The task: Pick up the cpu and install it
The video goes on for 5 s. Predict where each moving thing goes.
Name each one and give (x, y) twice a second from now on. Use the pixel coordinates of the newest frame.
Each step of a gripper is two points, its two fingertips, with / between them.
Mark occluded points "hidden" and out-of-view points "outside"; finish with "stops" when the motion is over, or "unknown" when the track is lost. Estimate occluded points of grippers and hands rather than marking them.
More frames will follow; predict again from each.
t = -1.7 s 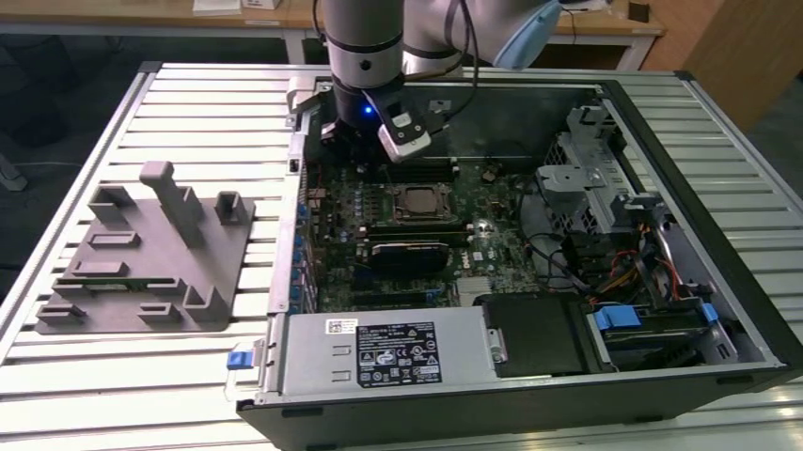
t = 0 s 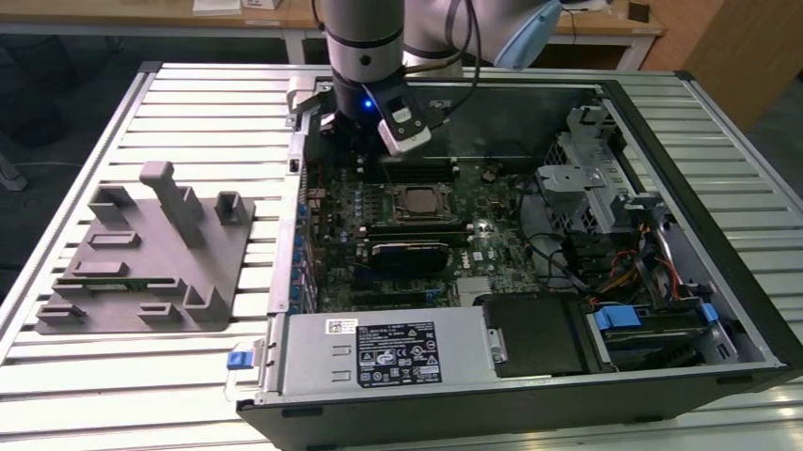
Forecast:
metal CPU socket lever: (378, 175) (379, 175) (379, 174) (380, 173) (381, 172) (385, 170) (390, 169) (396, 168) (401, 170) (406, 172) (410, 174)
gripper: (373, 167)/(373, 167) (373, 165)/(373, 165) (373, 161)/(373, 161) (374, 160)/(373, 160) (376, 161)/(376, 161) (381, 162)/(380, 162) (384, 164)/(384, 164) (389, 165)/(388, 165) (395, 166)/(394, 166) stops

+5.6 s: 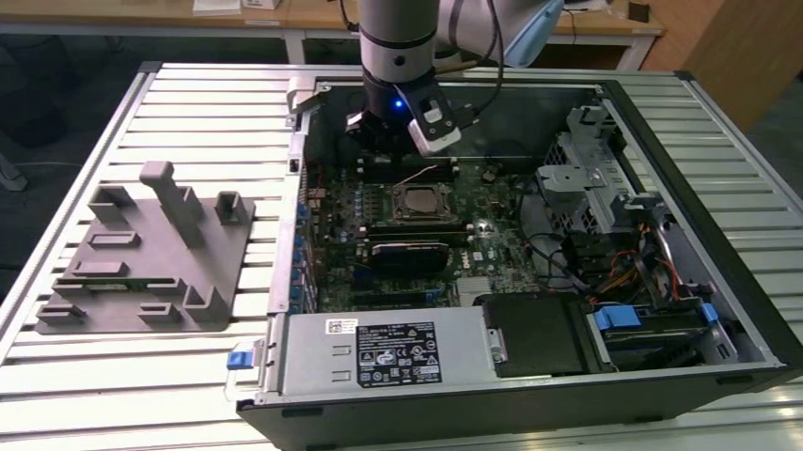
gripper: (396, 167)/(396, 167) (397, 168)/(397, 168) (401, 170)/(400, 170) (406, 171)/(405, 171) (411, 171)/(410, 171) (414, 172)/(413, 172) (414, 172)/(414, 172) stops

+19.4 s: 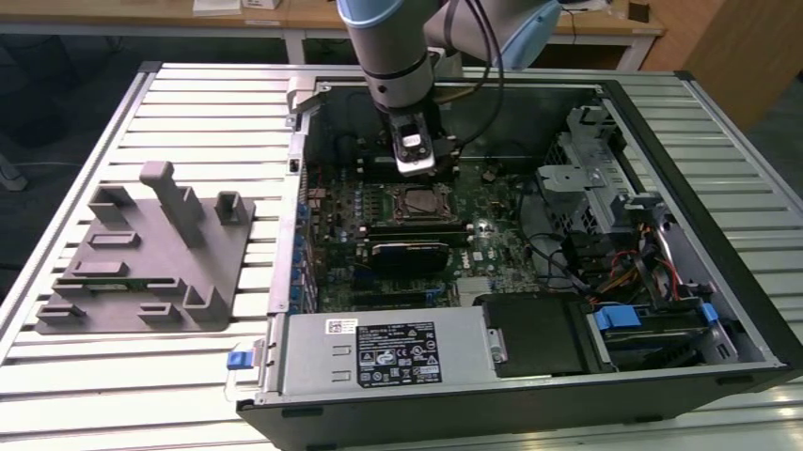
gripper: (428, 182)/(428, 182) (428, 181)/(428, 181) (428, 181)/(428, 181) (429, 179)/(428, 179) (429, 177)/(429, 177) (429, 177)/(429, 177) (427, 180)/(427, 180) (424, 183)/(424, 183) (423, 188)/(423, 187) (423, 193)/(423, 193) (423, 198)/(423, 198)

